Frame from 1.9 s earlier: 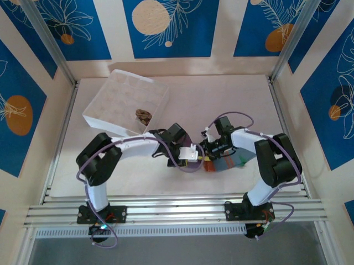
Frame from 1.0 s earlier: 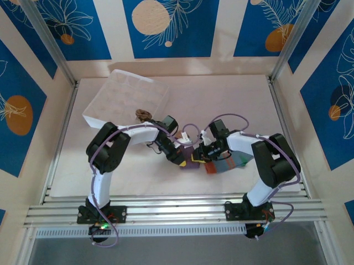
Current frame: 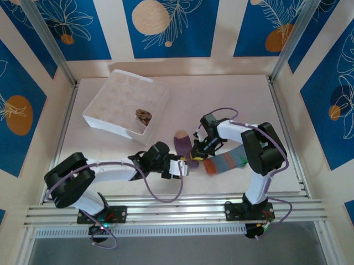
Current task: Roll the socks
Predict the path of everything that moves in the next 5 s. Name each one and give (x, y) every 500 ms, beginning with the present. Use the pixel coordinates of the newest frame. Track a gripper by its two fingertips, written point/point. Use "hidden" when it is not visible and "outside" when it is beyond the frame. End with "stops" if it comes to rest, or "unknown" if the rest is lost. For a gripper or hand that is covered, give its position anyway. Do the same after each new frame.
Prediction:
robot's left gripper: (185, 162)/(184, 172) (187, 160)/(187, 167) (188, 165)/(188, 166) (189, 168)/(189, 169) (188, 166)/(189, 167) (181, 163)/(184, 168) (176, 161)/(178, 169) (182, 161)/(184, 170) (186, 165)/(186, 165) stops
robot's right gripper: (192, 159)/(193, 159) (192, 159)/(193, 160) (192, 159)/(197, 160) (195, 157)/(201, 158) (193, 161)/(199, 163) (191, 161)/(191, 161) (189, 162)/(190, 162) (189, 162)/(190, 162) (189, 160)/(193, 161) (189, 159)/(195, 161) (189, 160)/(191, 160)

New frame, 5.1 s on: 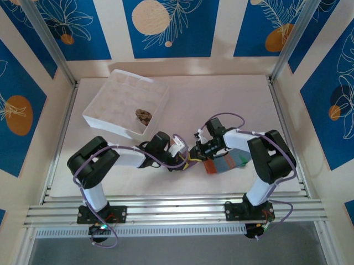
robot's left gripper: (186, 164)/(187, 166) (177, 159)/(180, 166) (181, 162)/(183, 170) (186, 163)/(186, 164) (185, 164)/(185, 165) (185, 164)/(185, 164) (178, 160)/(181, 166) (176, 156)/(179, 165) (182, 161)/(183, 168) (185, 161)/(185, 161) (181, 155)/(181, 155)
robot's right gripper: (189, 159)/(190, 160) (187, 161)/(188, 161) (186, 161)/(187, 161) (187, 161)/(193, 163) (189, 160)/(195, 162) (187, 161)/(190, 161) (186, 161)/(187, 161) (185, 161)/(186, 161) (185, 161)/(186, 161) (190, 161)/(197, 163) (191, 154)/(198, 157)

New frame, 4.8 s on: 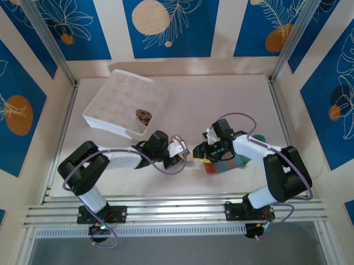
purple sock with tan toe: (181, 151) (180, 150) (180, 149) (185, 158) (187, 163) (187, 162) stops
robot's left gripper: (182, 157)/(182, 157) (180, 153)/(180, 153) (180, 152)/(181, 153) (186, 165)/(186, 166) (188, 165)/(189, 166) (185, 163)/(186, 166) (180, 162)/(182, 170) (182, 163)/(183, 171) (185, 164)/(186, 172) (188, 166)/(188, 167) (186, 165)/(186, 165)
robot's right gripper: (193, 157)/(200, 160) (188, 150)/(195, 152) (186, 151)/(188, 151) (192, 166)/(193, 167) (193, 164)/(199, 165) (190, 164)/(191, 164) (187, 164)/(188, 164) (187, 164)/(188, 165) (188, 164)/(189, 164) (192, 162)/(200, 163) (196, 157)/(204, 158)

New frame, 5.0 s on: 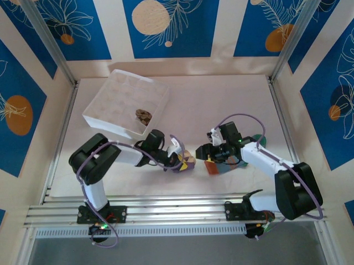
robot's left gripper: (186, 165)/(186, 165) (185, 162)/(186, 163) (182, 160)/(184, 163) (178, 157)/(180, 164) (179, 159)/(179, 169) (181, 164)/(181, 164) (179, 162)/(180, 162) (181, 158)/(181, 158) (178, 156)/(180, 160) (174, 152)/(177, 163) (178, 159)/(180, 169)
robot's right gripper: (196, 157)/(204, 158) (189, 160)/(197, 162) (185, 158)/(188, 159) (185, 159)/(186, 159) (184, 159)/(186, 160) (184, 159)/(190, 160) (193, 158)/(201, 159) (190, 157)/(197, 158) (183, 155)/(190, 156) stops

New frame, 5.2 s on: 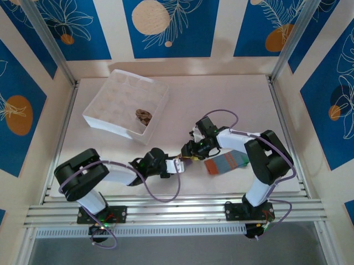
purple sock with tan toe: (181, 160) (183, 158) (184, 160) (186, 160) (185, 159) (181, 158) (177, 152) (177, 142) (180, 137) (177, 142) (163, 126)
robot's left gripper: (179, 161)/(180, 165) (181, 162)/(181, 164) (182, 162)/(183, 164) (184, 162)/(184, 164) (184, 162)/(184, 164) (184, 163)/(184, 165) (177, 154)/(178, 160) (169, 129)/(173, 143) (173, 135)/(176, 150) (177, 136)/(177, 152) (176, 144)/(176, 146)
robot's right gripper: (182, 156)/(189, 158) (190, 153)/(197, 151) (197, 149)/(204, 140) (196, 169)/(197, 154) (194, 167)/(193, 154) (193, 168)/(191, 158) (186, 159)/(185, 157) (185, 149)/(186, 147) (182, 148)/(183, 145) (179, 154)/(179, 152) (178, 152)/(178, 150)

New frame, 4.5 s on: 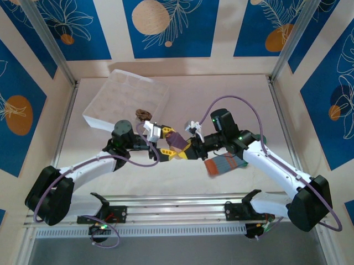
purple sock with tan toe: (177, 142) (163, 126) (149, 110) (137, 95) (137, 85) (141, 90) (141, 91) (148, 88) stops
translucent divided organizer box: (127, 105) (127, 105) (127, 105) (127, 105) (127, 105) (129, 105) (133, 105) (136, 104) stops
brown patterned rolled sock: (144, 116) (144, 116) (144, 116) (144, 116) (144, 116) (146, 116) (152, 116) (154, 115) stops
robot's left gripper: (177, 136)/(177, 152) (176, 144)/(176, 146) (165, 129)/(166, 130) (136, 97)/(137, 98) (134, 83)/(136, 83) (140, 91)/(141, 92) (140, 90)/(141, 91) (148, 89)/(150, 90) (150, 87)/(151, 87) (149, 84)/(150, 84) (151, 88)/(152, 88)
robot's right gripper: (179, 154)/(179, 152) (178, 152)/(178, 150) (175, 139)/(180, 132) (166, 107)/(175, 106) (155, 102)/(164, 102) (161, 104)/(169, 104) (167, 103)/(175, 103) stops

